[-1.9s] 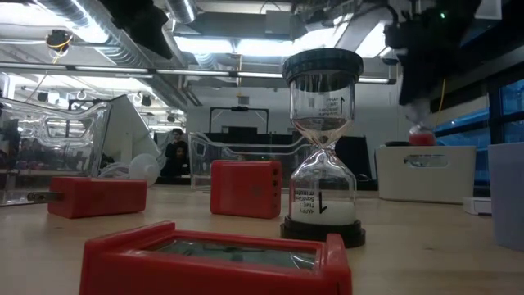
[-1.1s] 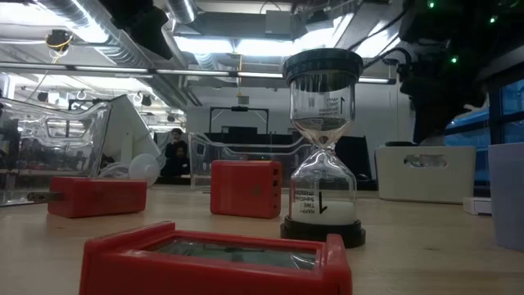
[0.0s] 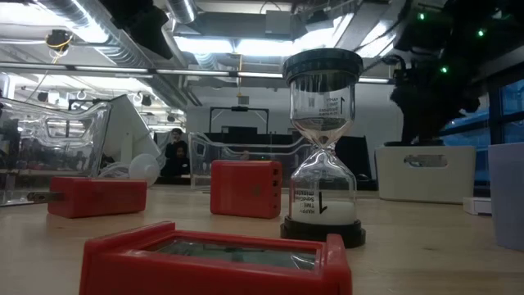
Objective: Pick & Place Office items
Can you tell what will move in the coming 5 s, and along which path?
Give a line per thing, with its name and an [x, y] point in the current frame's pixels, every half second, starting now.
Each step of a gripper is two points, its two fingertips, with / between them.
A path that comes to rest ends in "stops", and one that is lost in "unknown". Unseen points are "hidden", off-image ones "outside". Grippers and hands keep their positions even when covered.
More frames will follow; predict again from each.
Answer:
robot's left gripper: [166, 53]/[171, 58] [165, 57]/[170, 61] [164, 60]/[170, 63] [164, 66]/[169, 68] [167, 71]/[170, 70] [166, 72]/[170, 69] stops
robot's right gripper: [402, 137]/[422, 135] [360, 82]/[378, 94] [345, 34]/[344, 64] [344, 51]/[341, 78] [327, 2]/[316, 53] outside/[290, 63] [326, 32]/[288, 87] [316, 7]/[279, 72] outside/[287, 69] [313, 66]/[284, 113] [301, 82]/[287, 106]

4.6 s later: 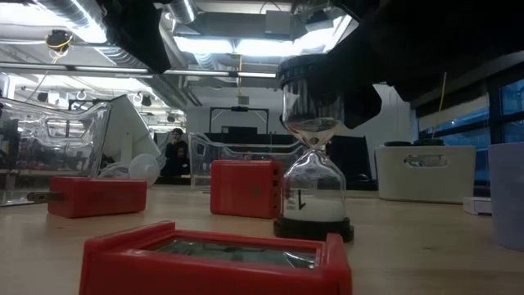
hourglass with white sand: [314, 148] [315, 146] [324, 112] [356, 94] [394, 100] [407, 119] [408, 138] [407, 141] [402, 148] [400, 151] [398, 158]
robot's left gripper: [164, 73]/[169, 70] [161, 75]/[165, 71] [157, 77]/[159, 71] stops
robot's right gripper: [307, 70]/[283, 113] [300, 83]/[288, 105] [304, 41]/[295, 67] [338, 59]/[341, 66] [382, 75]/[389, 76] [398, 103]/[410, 104] [395, 116]/[406, 119] [395, 119]/[406, 121] [392, 125]/[404, 126] [391, 126]/[403, 128] [388, 128]/[406, 130]

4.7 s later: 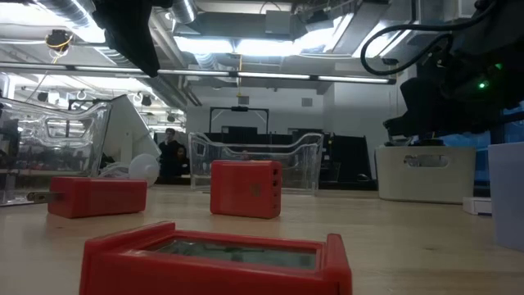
hourglass with white sand: [400, 152] [397, 162] [396, 166] stops
small white box: [486, 206] [486, 206] [486, 206] [486, 206] [486, 206] [486, 206] [486, 206] [485, 206] [484, 206] [385, 117] [305, 104]
robot's left gripper: [156, 77]/[158, 71] [156, 77]/[158, 71] [156, 77]/[158, 71] [157, 77]/[159, 71] [164, 73]/[167, 66] [182, 62]/[187, 52] [185, 60]/[190, 50] [185, 60]/[190, 51] [185, 60]/[190, 51] [186, 59]/[192, 50] [189, 58]/[195, 50]
robot's right gripper: [390, 127]/[404, 128] [383, 121]/[402, 123] [361, 66]/[371, 86] [450, 45]/[437, 84] [521, 72]/[500, 103] outside/[511, 158] [518, 202]/[495, 185] [508, 211]/[491, 194] [503, 203]/[495, 195] [387, 99]/[388, 100] [298, 100]/[307, 102]

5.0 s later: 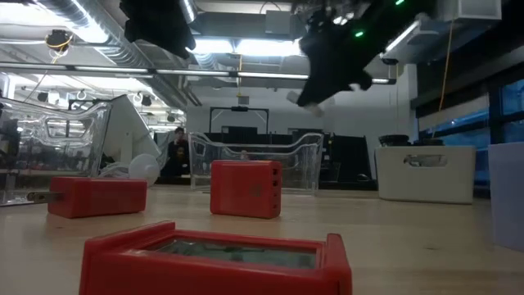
small white box: [305, 104] [281, 134] [273, 151] [273, 151] [274, 165] [276, 186] stops
robot's right gripper: [298, 100]/[307, 102] [269, 128]/[279, 131] [267, 145]/[277, 148] [266, 145]/[277, 148] [266, 145]/[278, 148] [265, 143]/[280, 146] [312, 93]/[318, 110] [463, 42]/[427, 81] outside outside outside

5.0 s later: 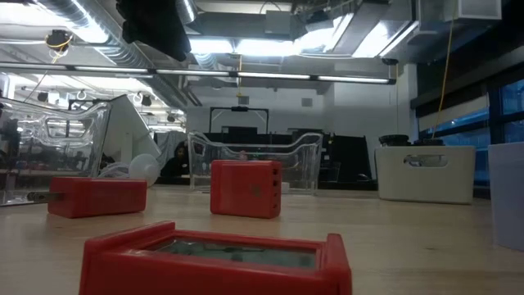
small teal item: hidden hidden [485, 41] [350, 77] [275, 105] [248, 152] hidden hidden hidden hidden hidden
robot's left gripper: [185, 60]/[190, 52] [184, 60]/[190, 52] [190, 55]/[197, 49] [190, 50]/[198, 47] [187, 48]/[191, 42] [183, 43]/[184, 39] [184, 42]/[184, 41] stops
robot's right gripper: outside outside outside [323, 77]/[330, 72] [255, 94]/[264, 97] [238, 142]/[250, 148] [235, 158]/[248, 164] [236, 163]/[249, 169] [235, 163]/[249, 169] [232, 157]/[250, 164] [291, 95]/[303, 105]

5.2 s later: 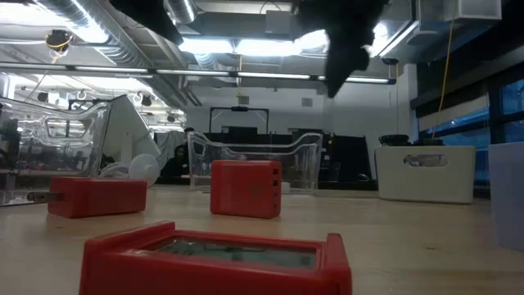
red digital timer: [218, 269] [218, 269] [218, 269] [218, 269] [218, 269] [218, 269] [218, 269] [205, 269] [183, 229] [205, 30] [235, 70]
robot's left gripper: [182, 44]/[182, 43] [193, 40]/[189, 32] [227, 26]/outside [240, 112]/[171, 70] [252, 177]/[151, 124] [250, 192]/[158, 168] [239, 172]/[112, 126] [286, 275]/outside [194, 220]/[121, 233] [212, 40]/[208, 31] [248, 110]/[253, 107]
robot's right gripper: [326, 80]/[330, 92] [375, 52]/[365, 73] [413, 49]/[397, 71] [415, 46]/[400, 66] [414, 46]/[399, 66] [413, 45]/[399, 65] [411, 39]/[405, 62] [407, 25]/[408, 53] [421, 14]/[419, 47] [420, 17]/[416, 48] [405, 31]/[393, 54]

